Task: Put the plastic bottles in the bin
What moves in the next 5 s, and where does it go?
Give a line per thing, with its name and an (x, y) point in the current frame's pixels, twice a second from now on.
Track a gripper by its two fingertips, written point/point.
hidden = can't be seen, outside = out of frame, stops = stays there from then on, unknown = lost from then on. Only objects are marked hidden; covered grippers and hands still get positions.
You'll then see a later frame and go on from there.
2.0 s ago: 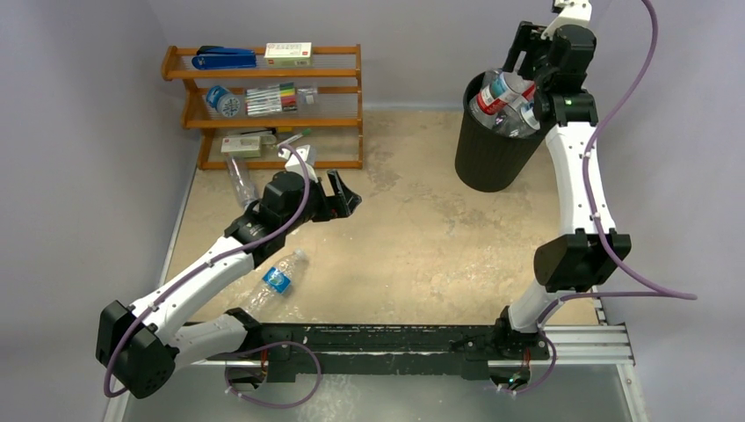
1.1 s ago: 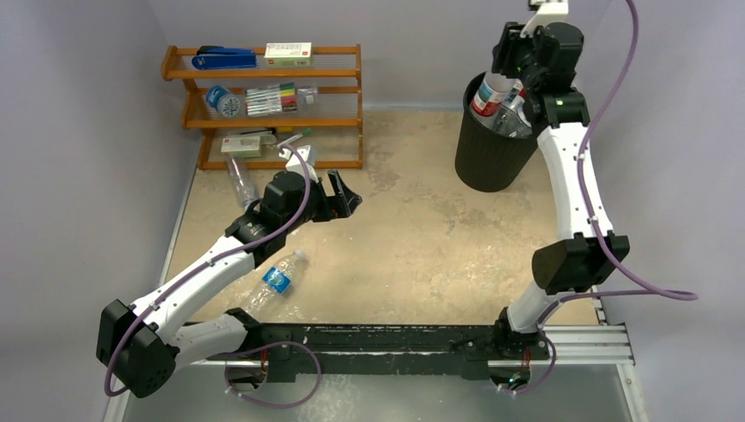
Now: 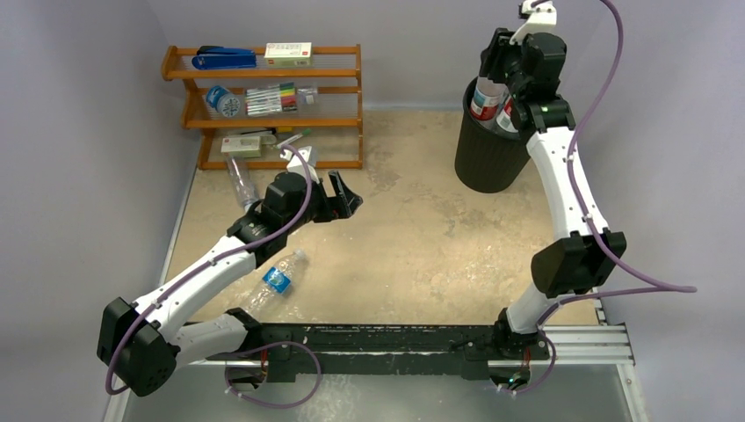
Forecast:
red-capped bottle with red and blue label: (510, 107) (510, 107) (510, 107) (496, 96) (503, 92) (505, 89) stops
robot's left gripper: (333, 201)/(360, 199) (332, 201)/(359, 198) (332, 202)/(359, 200) (331, 203)/(358, 200) (331, 203)/(358, 200) (310, 210)/(341, 201) (287, 225)/(319, 213) (269, 252)/(303, 240) (264, 262)/(300, 251) (261, 271)/(298, 268) (266, 282)/(303, 285)
robot's right gripper: (486, 55)/(505, 56) (486, 56)/(503, 57) (490, 58)/(509, 60) (481, 89)/(517, 93) (499, 65)/(541, 70) (469, 81)/(506, 80) (418, 125)/(448, 118) (412, 142)/(441, 134) (411, 159)/(437, 150) (409, 165)/(433, 154) (408, 164)/(432, 152)

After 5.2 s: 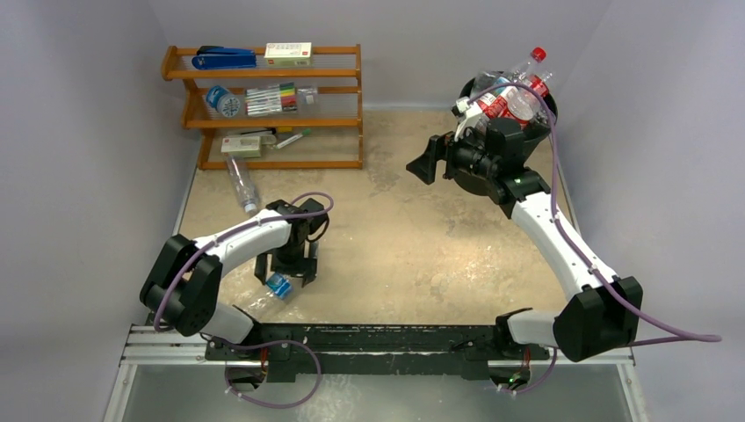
black bin: (498, 134) (498, 134) (498, 134) (498, 134) (498, 134) (498, 134) (498, 134) (492, 130) (454, 123) (421, 116) (423, 117)
clear bottle with blue label: (275, 288) (285, 281) (328, 243) (367, 200) (371, 167) (372, 147) (370, 157) (368, 163) (363, 169) (357, 174) (357, 174)
red-capped bottle with red and blue label: (508, 87) (508, 87) (508, 87) (508, 87) (508, 87) (508, 87) (508, 87) (497, 83) (430, 68) (373, 57) (374, 73)
red-capped bottle with red label: (523, 106) (523, 106) (523, 106) (523, 106) (523, 106) (523, 106) (523, 106) (512, 101) (455, 80) (406, 62) hidden
robot's left gripper: (267, 283)/(303, 285) (284, 277)/(303, 277) (327, 232)/(345, 228) (365, 187)/(380, 182) (377, 145)/(390, 138) (363, 138)/(375, 130) (361, 153)/(373, 145) (359, 154)/(371, 146) (355, 159)/(367, 151) (349, 164)/(362, 156) (348, 166)/(361, 158)
robot's right gripper: (408, 165)/(432, 153) (407, 166)/(431, 155) (413, 165)/(440, 157) (449, 114)/(486, 108) (458, 98)/(498, 94) (557, 109)/(587, 129) (589, 120)/(607, 147) (532, 128)/(551, 149) (490, 157)/(510, 175) (476, 134)/(495, 148) (462, 121)/(479, 130)

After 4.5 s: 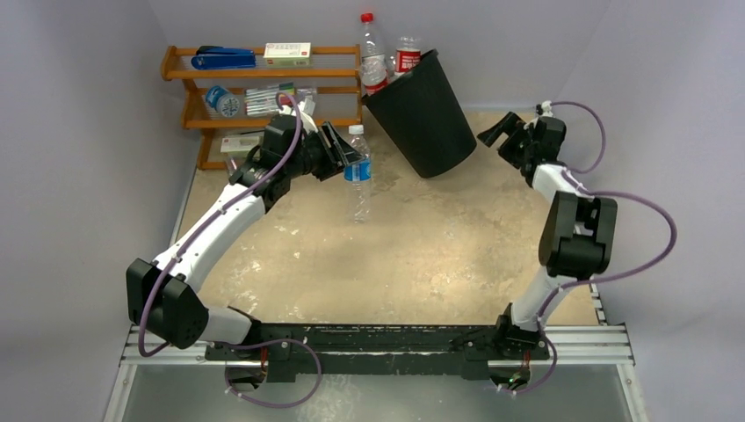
clear bottle with blue label: (357, 174) (357, 174) (356, 175) (353, 155) (317, 189) (311, 213) (309, 220) (308, 225) stops
red-capped bottle with red and blue label: (372, 56) (374, 72) (375, 88) (375, 89) (375, 89) (375, 89) (375, 89) (375, 89) (375, 89) hidden hidden
robot's left gripper: (350, 164)/(363, 156) (348, 165)/(361, 158) (348, 165)/(361, 157) (351, 135)/(365, 127) (300, 186)/(318, 172) (292, 186)/(316, 168) (343, 109)/(370, 101) (379, 83)/(403, 86) (385, 70)/(407, 77) (390, 75)/(411, 84) (391, 84)/(413, 93)
robot's right gripper: (479, 134)/(498, 149) (462, 120)/(481, 129) (460, 128)/(475, 135) (460, 134)/(474, 140) stops

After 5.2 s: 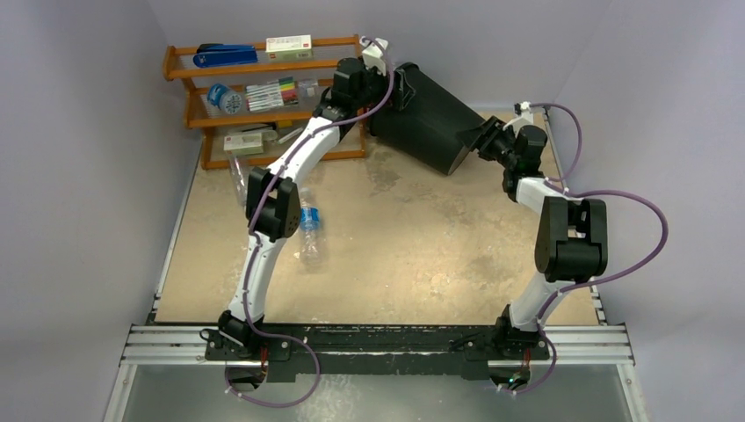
black bin: (425, 119) (424, 119) (429, 118) (434, 118) (435, 118) (434, 118) (433, 118) (436, 118) (441, 119) (443, 120) (451, 122)
red-capped bottle with red and blue label: hidden hidden (381, 84) (381, 84) (381, 86) (381, 91) (382, 95) (381, 106) (378, 120) (376, 127) (376, 134)
robot's left gripper: (389, 83)/(413, 93) (390, 86)/(409, 93) (396, 97)/(410, 102) (410, 113)/(427, 120) (376, 82)/(398, 87) (387, 76)/(405, 82) (391, 85)/(409, 91) (402, 103)/(416, 107) (408, 102)/(415, 104) (412, 99)/(418, 100) (416, 98)/(422, 98)
robot's right gripper: (459, 137)/(471, 142) (459, 138)/(470, 143) (457, 145)/(468, 150) (452, 189)/(464, 196) (457, 179)/(472, 187) (471, 122)/(489, 130) (474, 126)/(491, 135) (484, 127)/(499, 135) (486, 135)/(497, 142) (486, 140)/(498, 148) (500, 124)/(509, 131)

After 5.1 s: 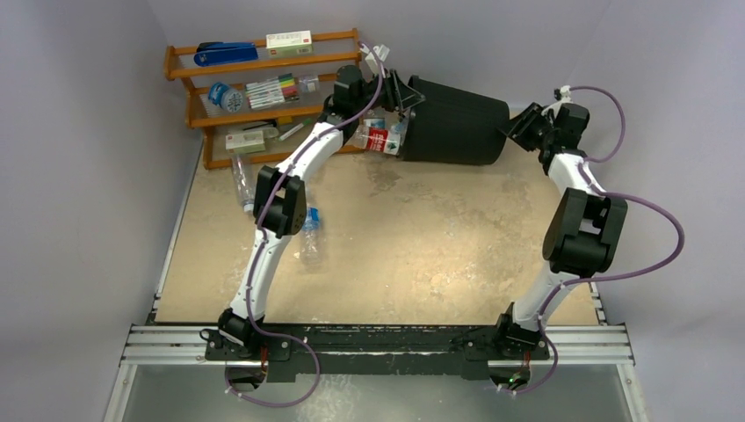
black bin: (453, 122) (454, 119) (454, 106) (441, 125) (404, 126) (395, 129) (395, 126) (394, 123) (393, 122) (397, 123) (423, 107)
red-capped bottle with red and white label: hidden (393, 119) (419, 68) (428, 133) (375, 198) (367, 237) (373, 245) stops
red-capped bottle with red and blue label: (376, 136) (373, 134) (353, 140) (356, 174) (345, 176) (333, 175) (336, 174) (340, 173) stops
red-capped bottle with red label: (368, 139) (341, 157) (330, 155) (319, 147) (311, 150) stops
clear bottle with white cap: hidden hidden hidden (424, 160) (403, 166) (380, 191) (378, 205) (380, 212) stops
bottle with white and light blue label: hidden hidden hidden (443, 170) (411, 227) (411, 257) (414, 263) stops
green-label bottle with white cap: hidden hidden hidden hidden (376, 157) (378, 159) (379, 158) (379, 157) (378, 153) (377, 143) (396, 126)
clear bottle with dark green label: hidden hidden hidden (466, 150) (416, 159) (404, 171) (404, 170) (404, 167) (403, 162) (407, 153) (437, 135)
amber bottle: hidden hidden hidden hidden hidden (395, 146) (395, 142) (394, 139) (394, 132) (400, 112) (412, 104)
robot's left gripper: (419, 97)/(425, 98) (425, 93)/(430, 94) (442, 91)/(448, 93) (463, 101)/(469, 103) (461, 95)/(467, 98) (408, 91)/(425, 95) (350, 95)/(367, 94) (345, 106)/(362, 106) (340, 114)/(357, 113) (338, 120)/(355, 120) (339, 122)/(356, 122)
robot's right gripper: (498, 127)/(506, 133) (499, 127)/(505, 132) (483, 148)/(489, 152) (470, 153)/(476, 157) (463, 151)/(471, 156) (436, 134)/(456, 130) (425, 136)/(450, 129) (415, 129)/(438, 121) (429, 127)/(433, 126) (437, 119)/(438, 119) (463, 107)/(465, 107)

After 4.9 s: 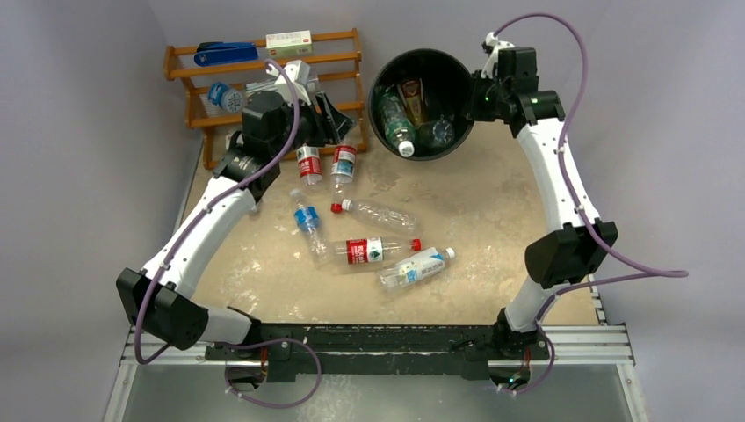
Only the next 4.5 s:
black bin: (423, 105) (423, 123) stops
clear bottle with white cap: (380, 216) (380, 215) (380, 215) (380, 215) (380, 215) (380, 215) (380, 217) (375, 177) (402, 118) (396, 70)
green-label bottle with white cap: (397, 124) (393, 139) (400, 130) (420, 125) (434, 121) stops
clear bottle with dark green label: (438, 133) (435, 153) (440, 133) hidden hidden hidden hidden hidden hidden hidden
amber bottle: (412, 100) (410, 128) (417, 135) hidden hidden hidden hidden hidden hidden hidden
robot's left gripper: (337, 121)/(354, 121) (357, 134)/(371, 132) (376, 136)/(389, 134) (365, 107)/(380, 104) (334, 134)/(359, 130) (297, 182)/(326, 175) (291, 208)/(320, 198) (288, 218)/(317, 208) stops
robot's right gripper: (463, 110)/(464, 110) (462, 128)/(465, 128) (455, 122)/(475, 125) (468, 89)/(504, 90) (379, 181)/(406, 163) (358, 219)/(379, 196) (362, 226)/(377, 208) (358, 182)/(372, 167) (407, 55)/(430, 45) (396, 94)/(429, 79)

